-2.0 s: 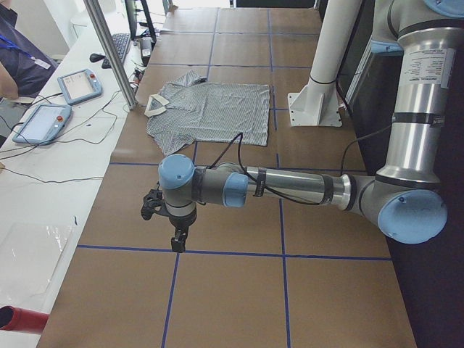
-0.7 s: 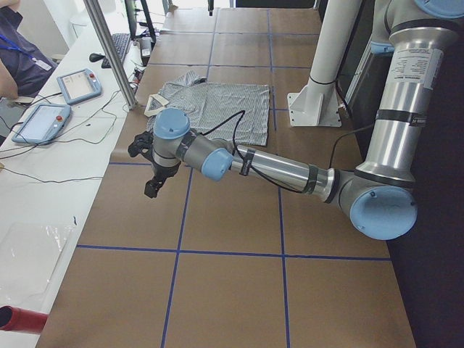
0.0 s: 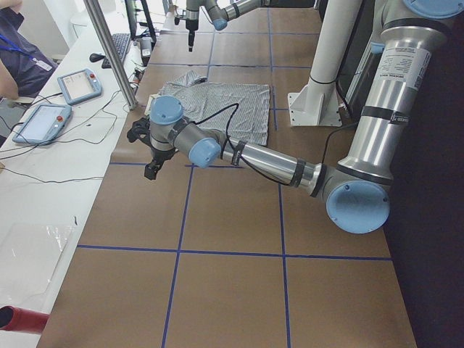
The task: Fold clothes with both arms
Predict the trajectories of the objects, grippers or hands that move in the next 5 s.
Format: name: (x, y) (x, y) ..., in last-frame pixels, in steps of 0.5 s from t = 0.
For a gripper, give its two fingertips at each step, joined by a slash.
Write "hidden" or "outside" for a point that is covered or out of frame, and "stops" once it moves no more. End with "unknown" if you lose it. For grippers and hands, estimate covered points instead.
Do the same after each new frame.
robot's left gripper: (153, 177)/(168, 159) (152, 174)/(166, 157) (152, 173)/(166, 155) (152, 173)/(166, 155) (152, 173)/(167, 155) (152, 172)/(166, 154) (152, 172)/(166, 154) (152, 173)/(167, 155) (152, 173)/(167, 155) (151, 166)/(165, 148) (158, 147)/(166, 130)
robot's right gripper: (191, 55)/(192, 49) (190, 73)/(192, 66) (190, 74)/(191, 67) (190, 75)/(190, 69) (190, 74)/(190, 71) (188, 73)/(188, 73) (186, 72)/(186, 72) (185, 80)/(185, 80) (181, 88)/(181, 88) (181, 92)/(182, 87) (181, 87)/(184, 79)

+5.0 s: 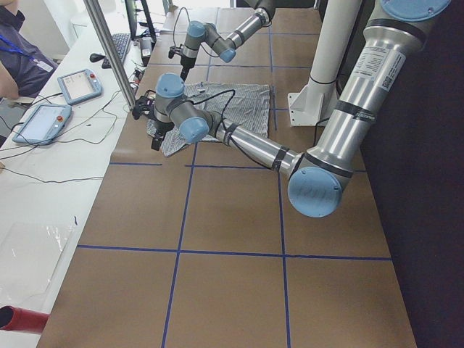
robot's left gripper: (158, 147)/(166, 129) (159, 145)/(163, 129) (163, 153)/(166, 139) (168, 157)/(171, 143) (167, 159)/(170, 146) (166, 160)/(168, 148) (165, 157)/(167, 150) (164, 151)/(164, 150) (162, 133)/(162, 133) (167, 117)/(167, 117) (168, 113)/(168, 113)
robot's right gripper: (181, 86)/(184, 79) (188, 67)/(191, 61) stops

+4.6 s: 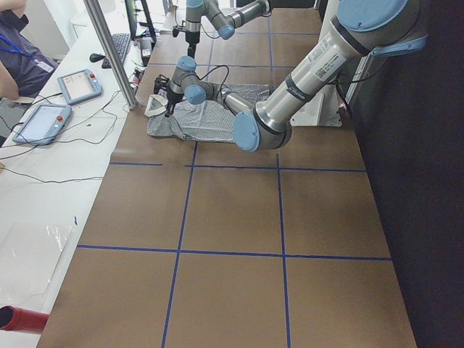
robot's left gripper: (168, 116)/(168, 116) (167, 113)/(167, 113) (166, 113)/(166, 113) (167, 112)/(167, 104) (175, 110)/(177, 97) (185, 119)/(188, 104) (192, 128)/(195, 112) (193, 127)/(195, 110) (193, 125)/(195, 108) stops
robot's right gripper: (190, 67)/(193, 61) (190, 67)/(192, 60) (191, 67)/(193, 61) (191, 68)/(193, 61) (195, 69)/(197, 63) (221, 74)/(224, 67) (257, 84)/(260, 77) (268, 89)/(271, 81) (264, 89)/(268, 81) stops

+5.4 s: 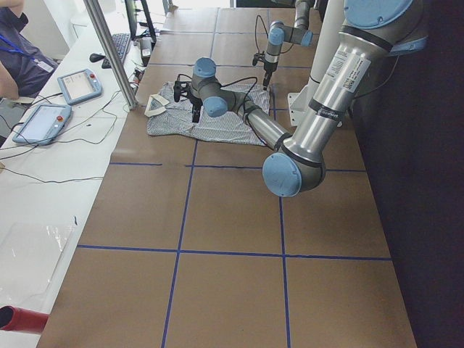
robot's left gripper: (194, 122)/(195, 105) (194, 122)/(195, 105) (210, 132)/(208, 116) (247, 141)/(241, 127) (261, 144)/(254, 132) (265, 148)/(258, 136) (265, 151)/(258, 140) (266, 151)/(259, 140) (268, 151)/(261, 140) (267, 150)/(262, 142) (265, 146)/(263, 143)
robot's right gripper: (265, 90)/(267, 85) (266, 88)/(266, 87) (264, 85)/(265, 85) (264, 82)/(264, 82) stops

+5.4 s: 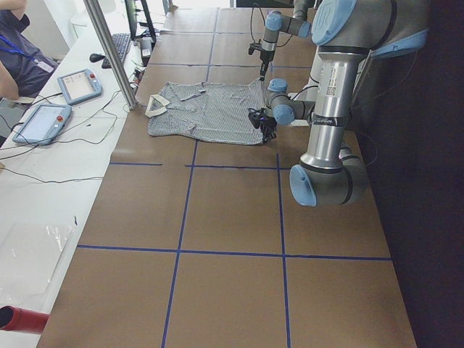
striped polo shirt: (210, 112) (213, 109) (220, 108) (229, 109) (227, 111) (220, 113) (215, 112) (212, 113) (209, 113) stops
robot's left gripper: (265, 141)/(264, 140) (268, 132)/(268, 131) (285, 119)/(284, 118) (295, 111)/(295, 110) (271, 110)/(271, 110) (236, 116)/(236, 116) (211, 122)/(211, 122) (194, 132)/(194, 131) (186, 134)/(186, 134) (184, 137)/(184, 137) (183, 133)/(183, 133)
robot's right gripper: (262, 81)/(262, 81) (264, 77)/(264, 77) (274, 68)/(274, 68) (280, 62)/(280, 62) (259, 62)/(259, 62) (232, 64)/(232, 64) (211, 71)/(212, 71) (196, 78)/(196, 78) (187, 78)/(187, 78) stops

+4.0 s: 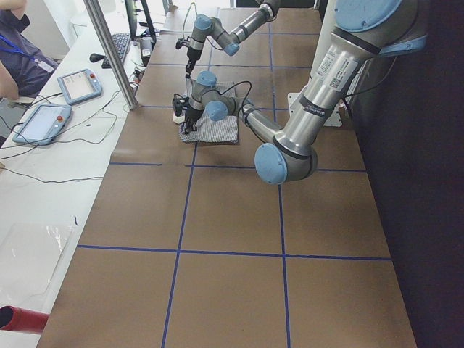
striped polo shirt: (209, 113) (208, 113) (208, 113) (208, 114) (208, 114) (208, 114) (208, 114) (210, 112) (212, 109) (225, 103) (239, 97)
robot's left gripper: (186, 135)/(186, 134) (184, 137)/(183, 136) (183, 133)/(183, 133) (181, 134)/(180, 127) (181, 129)/(179, 115) (184, 121)/(182, 106) (184, 120)/(182, 105) (185, 121)/(182, 106) (185, 121)/(182, 105) (187, 119)/(185, 104) (193, 116)/(190, 101)
robot's right gripper: (187, 78)/(187, 78) (184, 77)/(185, 77) (186, 80)/(186, 80) (187, 82)/(190, 79) (198, 80)/(202, 75) (219, 82)/(221, 77) (227, 87)/(229, 82) (228, 86)/(228, 86) (232, 81)/(232, 81) (260, 70)/(260, 70) (287, 70)/(287, 70)

